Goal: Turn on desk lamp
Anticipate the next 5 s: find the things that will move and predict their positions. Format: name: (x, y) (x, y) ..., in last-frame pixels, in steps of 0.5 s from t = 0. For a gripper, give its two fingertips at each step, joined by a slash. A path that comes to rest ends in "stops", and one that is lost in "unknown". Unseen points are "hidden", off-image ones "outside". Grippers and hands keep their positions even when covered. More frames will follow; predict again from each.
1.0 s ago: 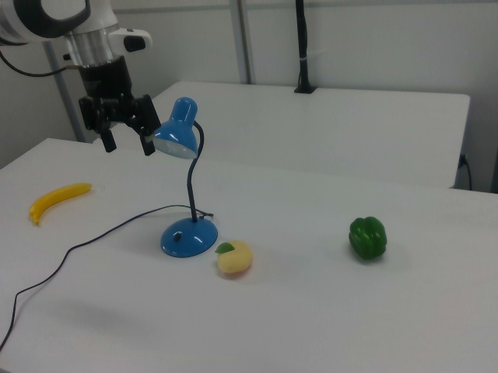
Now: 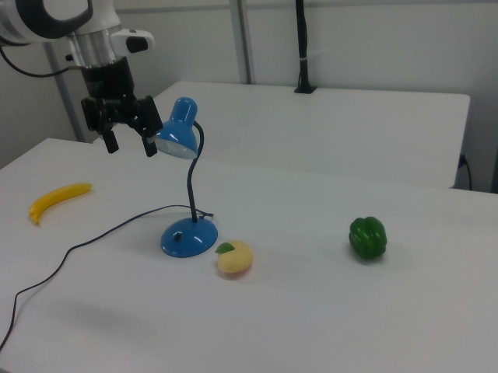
black robot gripper: (113, 151)/(152, 155) (129, 159)/(143, 161) (135, 181)/(145, 182) (141, 203)/(146, 203) (152, 224)/(156, 224) (164, 246)/(167, 246) (170, 248)/(173, 248) (173, 241)/(176, 240) (176, 234)/(179, 233) stops

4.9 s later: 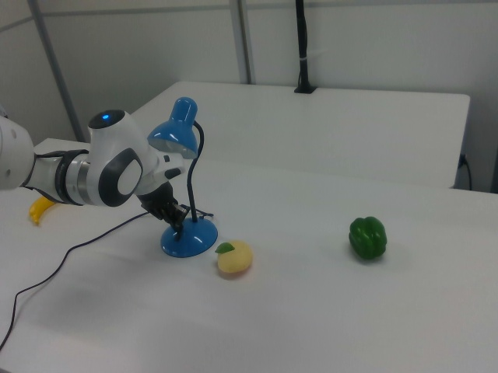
black robot gripper: (177, 232)/(180, 232) (176, 234)/(179, 233) (176, 235)/(179, 235) (176, 235)/(179, 234) (176, 235)/(180, 234) (177, 235)/(181, 234) (161, 235)/(165, 234) (146, 227)/(152, 227) (132, 196)/(149, 198) (118, 165)/(146, 170) (111, 150)/(144, 155)

